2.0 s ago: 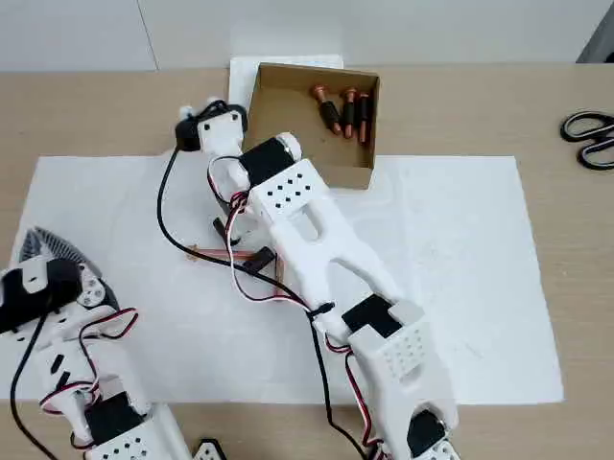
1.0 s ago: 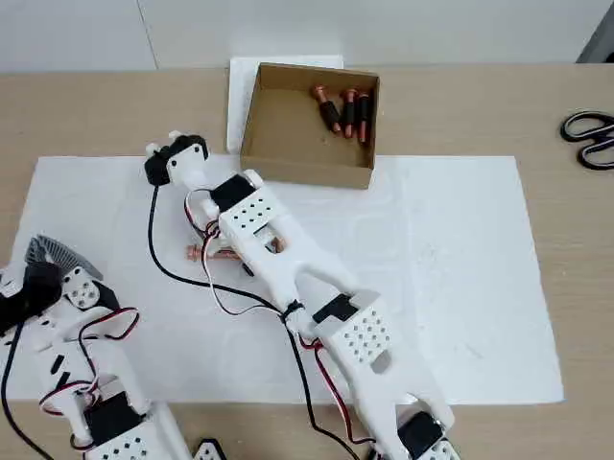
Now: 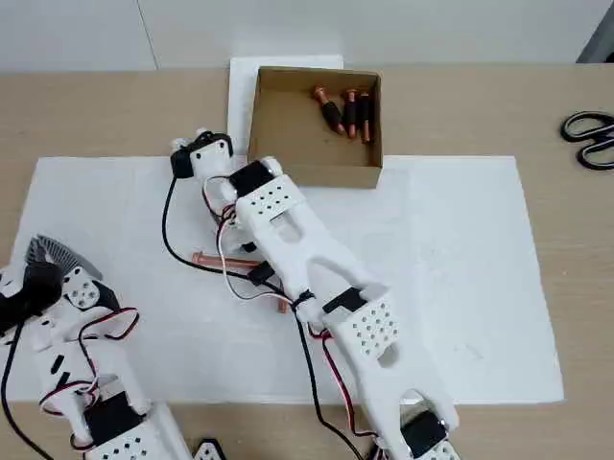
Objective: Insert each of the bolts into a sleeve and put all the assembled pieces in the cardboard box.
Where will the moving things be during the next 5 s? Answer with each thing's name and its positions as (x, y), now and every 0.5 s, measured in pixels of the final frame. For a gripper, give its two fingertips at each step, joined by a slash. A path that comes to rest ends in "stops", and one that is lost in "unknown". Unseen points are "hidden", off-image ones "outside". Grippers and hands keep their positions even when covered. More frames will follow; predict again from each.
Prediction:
black sleeve: (244, 241) (278, 220) (296, 187) hidden hidden hidden (369, 241) (385, 239) (396, 243) stops
left gripper: (33, 238)/(39, 235) (33, 238)/(39, 235) (72, 225)/(80, 222) (150, 209)/(157, 208) (178, 216)/(185, 216) (182, 219)/(189, 219) (185, 223)/(196, 223) (187, 239)/(211, 232) (186, 262)/(210, 241) (194, 266)/(219, 242) (201, 269)/(227, 243)
right gripper: (232, 244)/(250, 233) (268, 223)/(286, 214) (297, 179)/(315, 174) (343, 157)/(362, 153) (368, 205)/(387, 202) (361, 225)/(381, 220) (359, 240)/(379, 234) (374, 238)/(394, 232) (383, 238)/(407, 236) stops

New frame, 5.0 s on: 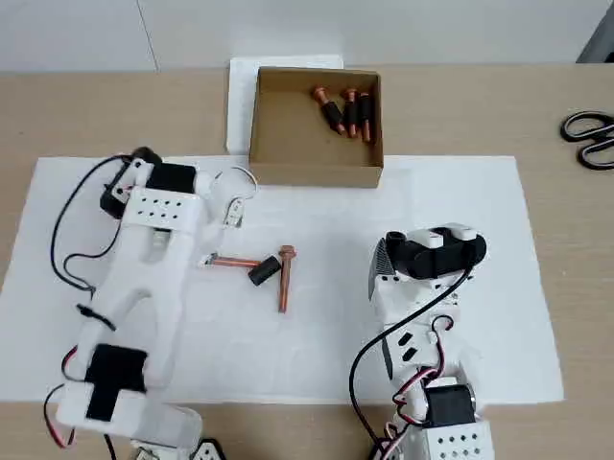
black sleeve: (395, 244) (393, 254) (393, 254) (393, 254) (386, 242) (379, 230) (376, 217) (376, 209) (366, 211) (355, 213) (349, 214)
copper bolt: (227, 262) (227, 262) (227, 261) (219, 230) (251, 213) (284, 196) (309, 153) (320, 112) (324, 133) (328, 155) (330, 168)
left gripper: (201, 269)/(227, 243) (208, 278)/(235, 247) (206, 271)/(217, 252) (201, 235)/(213, 220) (236, 212)/(249, 201) (270, 190)/(285, 182) (299, 146)/(317, 141) (311, 108)/(335, 105) (313, 127)/(338, 126) (315, 147)/(341, 147) (315, 159)/(342, 159)
right gripper: (382, 240)/(406, 237) (381, 249)/(404, 246) (381, 249)/(404, 246) (381, 249)/(404, 246) (373, 236)/(397, 231) (365, 222)/(390, 216) (363, 208)/(388, 201) (362, 200)/(388, 192) (352, 203)/(376, 193) (342, 206)/(365, 195) (336, 208)/(358, 195)

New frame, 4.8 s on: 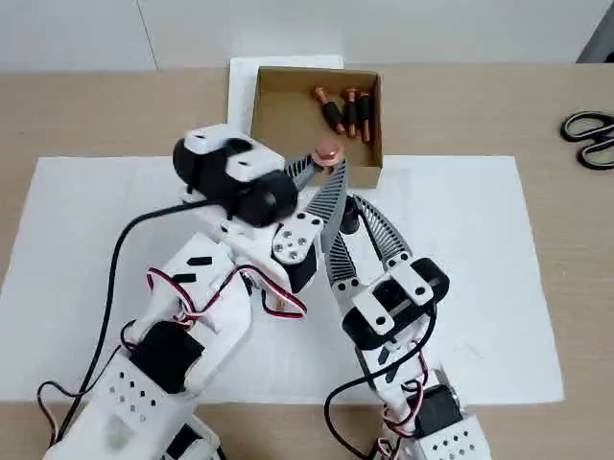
black sleeve: (349, 215) (350, 214) (350, 214) (351, 214) (349, 214) (344, 223) (348, 233) (391, 215) hidden hidden hidden
copper bolt: (330, 168) (329, 168) (330, 171) (336, 182) (340, 200) (344, 223) (348, 233) (391, 215) hidden hidden hidden
left gripper: (316, 159)/(342, 160) (314, 160)/(342, 158) (314, 162)/(343, 159) (321, 174)/(351, 177) (320, 188)/(358, 201) (287, 159)/(337, 182) (235, 146)/(256, 153) (184, 180)/(191, 182) (135, 191)/(142, 191) (120, 199)/(127, 198) (120, 200)/(126, 199)
right gripper: (336, 208)/(358, 195) (336, 207)/(358, 195) (337, 207)/(359, 195) (338, 207)/(360, 195) (335, 207)/(360, 195) (328, 217)/(355, 205) (332, 225)/(357, 214) (376, 203)/(404, 196) (381, 158)/(404, 151) (353, 99)/(372, 94) (321, 96)/(340, 91)

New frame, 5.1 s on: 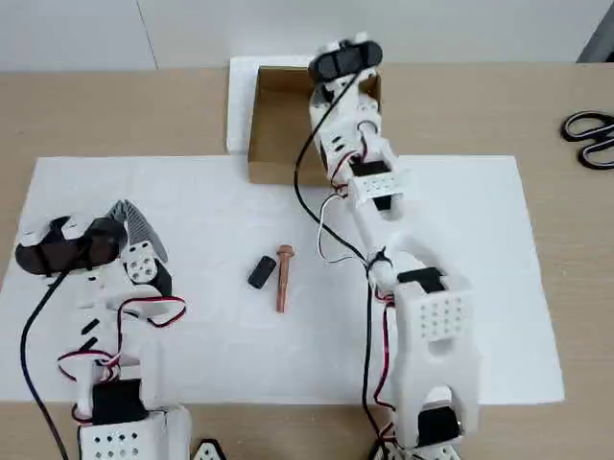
left gripper: (120, 200)/(127, 199) (122, 203)/(129, 202) (122, 203)/(129, 202) (122, 202)/(129, 202) (122, 202)/(129, 201) (118, 203)/(125, 202) (85, 212)/(92, 210) (54, 221)/(60, 218) stops
right gripper: (315, 99)/(334, 94) (307, 123)/(327, 118) (306, 131)/(333, 125) (320, 115)/(349, 108) (300, 135)/(331, 127) (268, 179)/(298, 169) (249, 214)/(279, 206) (241, 244)/(278, 236) (238, 265)/(286, 255) (233, 274)/(279, 264) (239, 270)/(282, 266)

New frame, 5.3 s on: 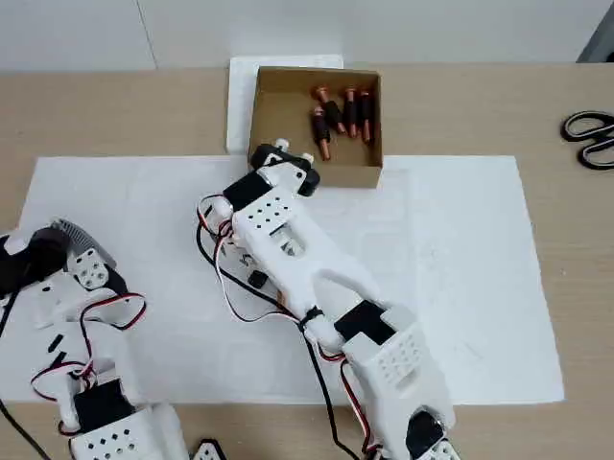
black sleeve: (262, 272) (260, 270) (258, 268) (265, 247) (272, 231) hidden hidden (406, 248) (402, 247) stops
left gripper: (54, 221)/(60, 218) (54, 221)/(60, 218) (54, 221)/(60, 218) (70, 215)/(77, 212) (103, 207)/(111, 205) (155, 198)/(163, 198) (169, 222)/(178, 222) (191, 222)/(206, 222) (235, 230)/(263, 230) (278, 237)/(320, 239) (272, 264)/(307, 272)
right gripper: (248, 263)/(287, 264) (248, 262)/(279, 266) (248, 262)/(270, 268) (256, 241)/(276, 248) (275, 234)/(295, 238) (306, 252)/(327, 253) (373, 253)/(394, 249) (390, 240)/(414, 236) (388, 241)/(412, 237) stops

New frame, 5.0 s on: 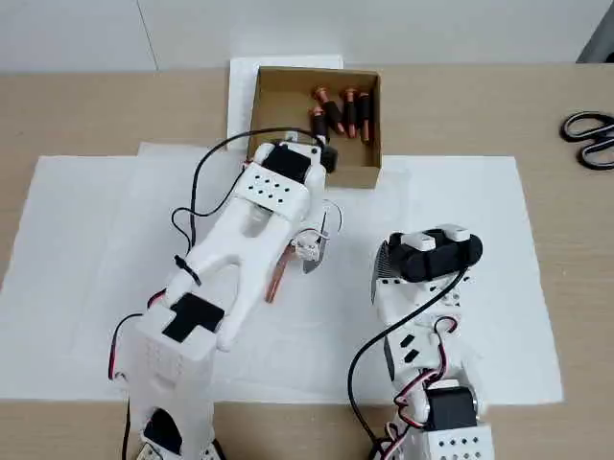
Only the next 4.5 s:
black sleeve: (399, 246) (399, 246) (399, 246) (399, 246) (399, 241) (395, 219) (377, 214) (363, 211) hidden hidden
copper bolt: (279, 271) (279, 271) (282, 273) (292, 264) (325, 198) (338, 108) (347, 132) (354, 154) (360, 167) (359, 177)
left gripper: (272, 264)/(307, 272) (268, 247)/(296, 253) (275, 254)/(295, 260) (288, 247)/(303, 253) (323, 180)/(339, 184) (328, 106)/(351, 108) (333, 126)/(362, 129) (340, 146)/(373, 149) (348, 159)/(378, 163) (347, 169)/(376, 173)
right gripper: (386, 241)/(410, 239) (386, 241)/(410, 239) (386, 241)/(410, 239) (386, 241)/(410, 239) (386, 235)/(410, 232) (382, 209)/(408, 205) (364, 207)/(390, 201) (349, 206)/(375, 198) (347, 211)/(372, 202) (345, 216)/(369, 206)

